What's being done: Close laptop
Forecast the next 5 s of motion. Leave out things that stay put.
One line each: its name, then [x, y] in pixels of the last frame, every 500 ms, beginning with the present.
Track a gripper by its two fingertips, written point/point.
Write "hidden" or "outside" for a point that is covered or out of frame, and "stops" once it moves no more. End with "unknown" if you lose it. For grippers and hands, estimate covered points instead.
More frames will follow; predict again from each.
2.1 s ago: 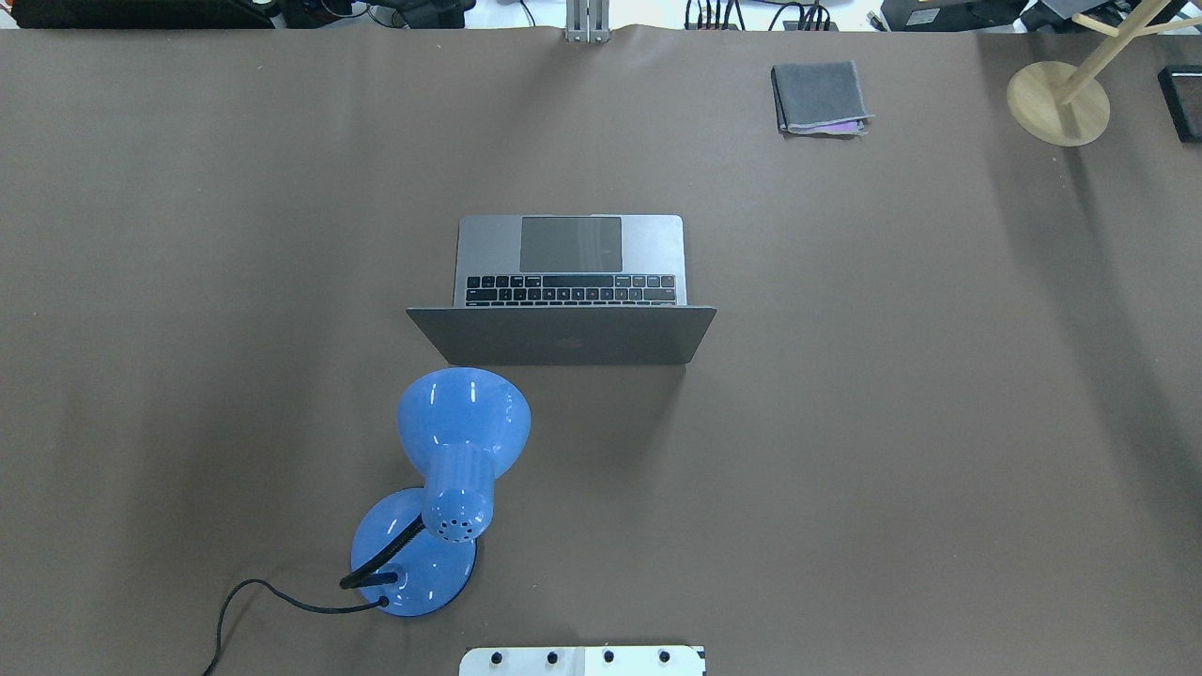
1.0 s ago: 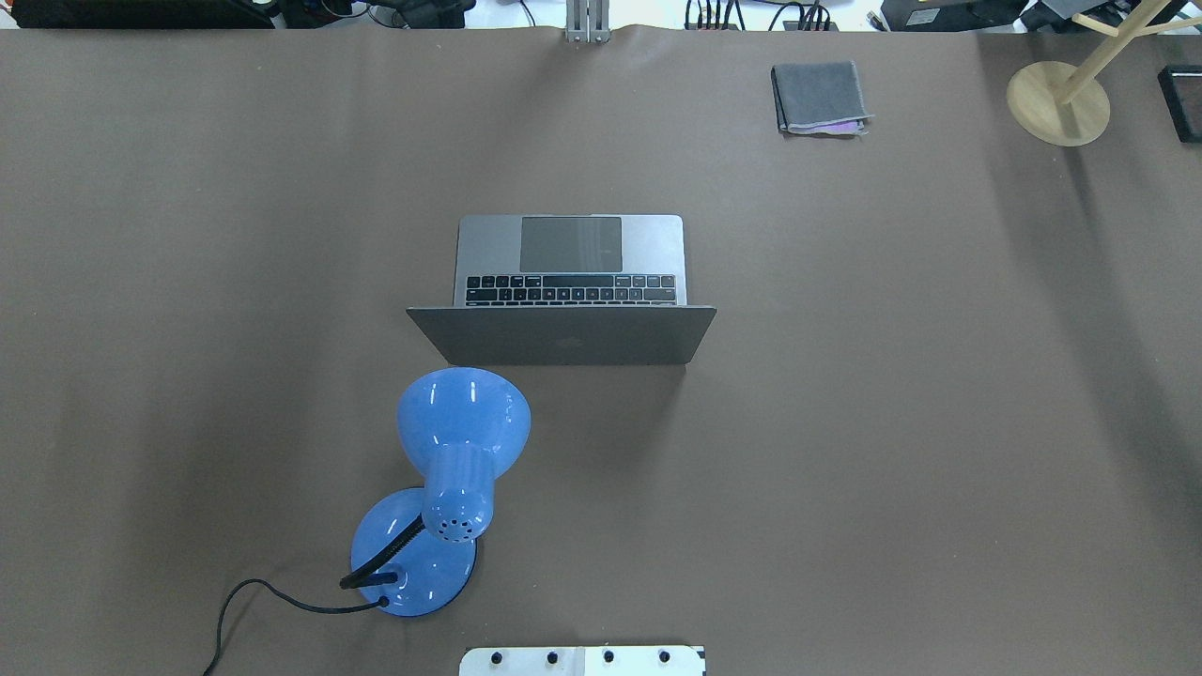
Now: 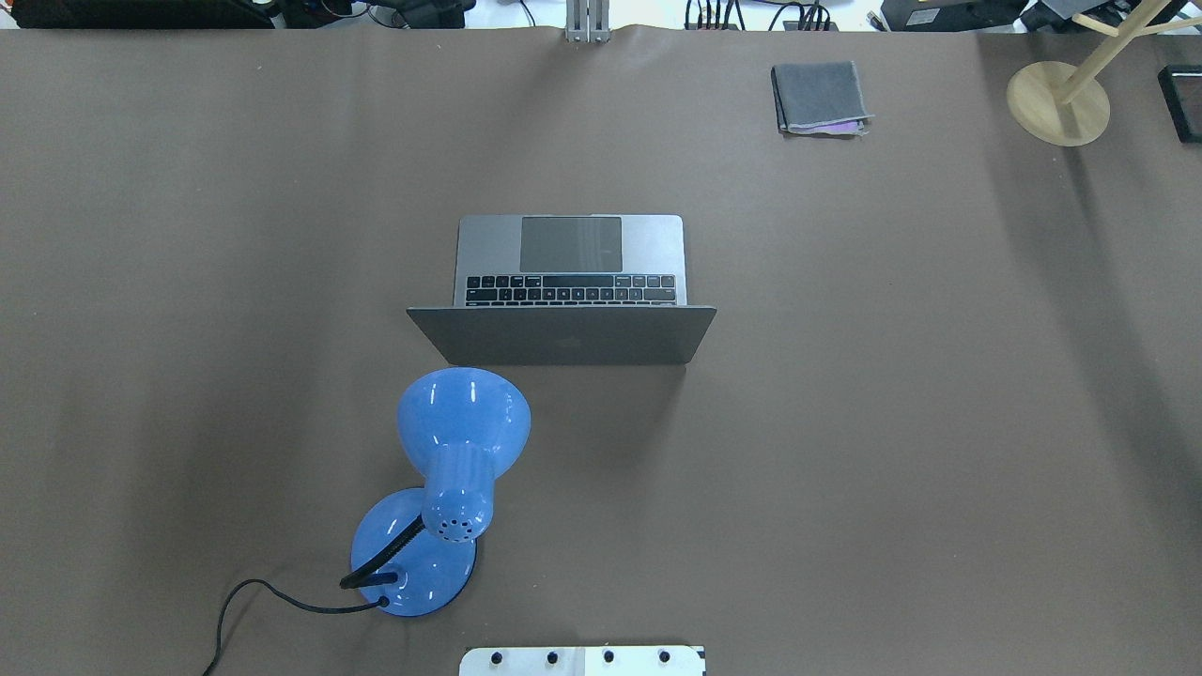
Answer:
robot's left gripper: outside outside outside outside [21, 89]/[96, 63] [184, 141]/[258, 103] [313, 180]/[331, 170] [381, 235]/[381, 235] [432, 283]/[432, 283] [464, 329]/[464, 329] [469, 348]/[469, 348]
robot's right gripper: outside outside outside [1154, 122]/outside [1026, 116]/[1093, 130] [929, 166]/[974, 182] [879, 230]/[879, 230] [810, 301]/[810, 301] [739, 358]/[739, 358] [724, 365]/[724, 365] [709, 366]/[709, 366]

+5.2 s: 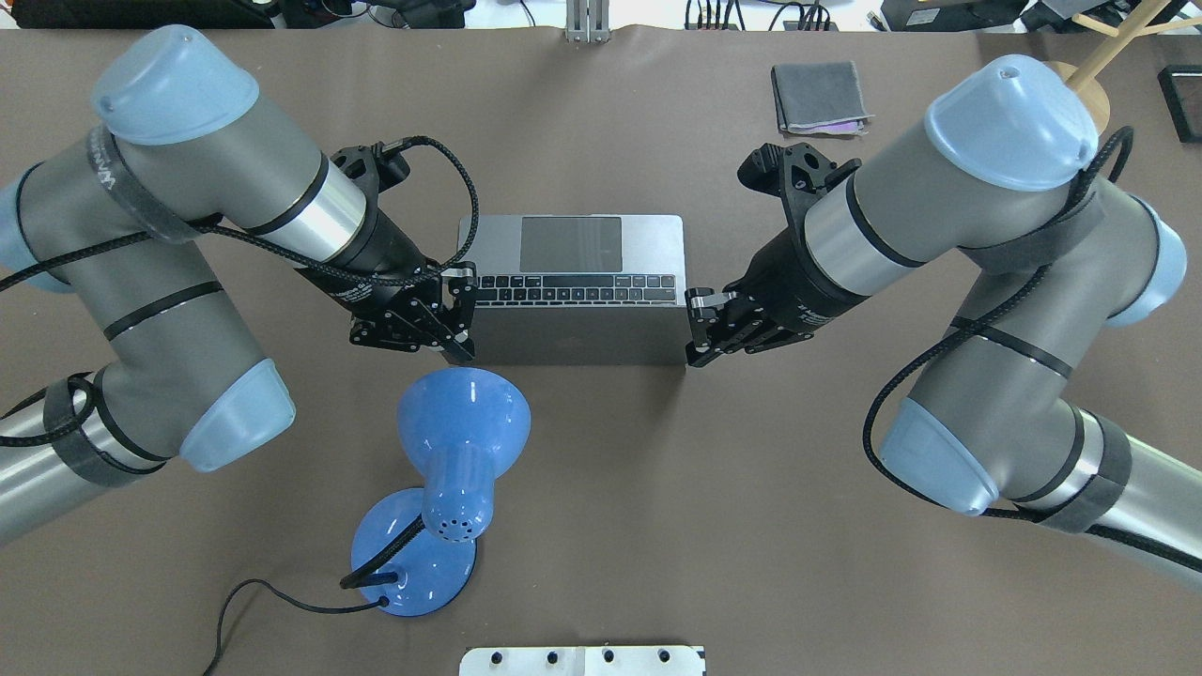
robot's left gripper: [470, 353]/[470, 353] [469, 355]/[469, 355] [477, 352]/[477, 352] [493, 334]/[493, 334] [497, 318]/[497, 318] [506, 298]/[506, 298] [516, 263]/[516, 263] [522, 236]/[522, 236] [516, 223]/[516, 223] stops
robot's right gripper: [692, 358]/[692, 358] [671, 336]/[671, 336] [662, 324]/[662, 324] [663, 317]/[663, 317] [653, 288]/[653, 288] [643, 260]/[643, 260] [637, 232]/[637, 232] [631, 216]/[631, 216] [635, 220]/[635, 220] [634, 225]/[634, 225] [631, 210]/[631, 210]

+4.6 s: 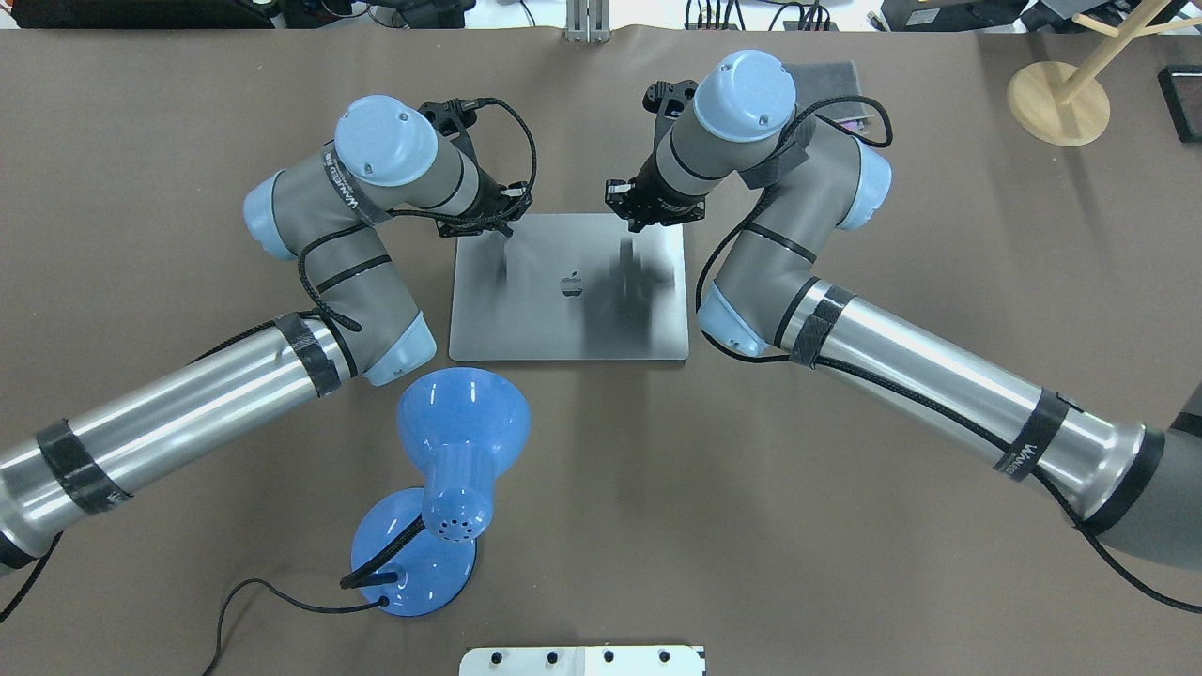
robot's left gripper: [506, 227]/[506, 227] [507, 213]/[507, 213] [495, 167]/[498, 165] [328, 129]/[378, 106] [65, 110]/[155, 94] outside outside outside outside outside outside
robot's right gripper: [633, 225]/[633, 225] [634, 198]/[634, 198] [678, 128]/[706, 138] [838, 91]/[909, 106] [1010, 129]/[1084, 127] [1185, 195]/outside outside outside outside stops

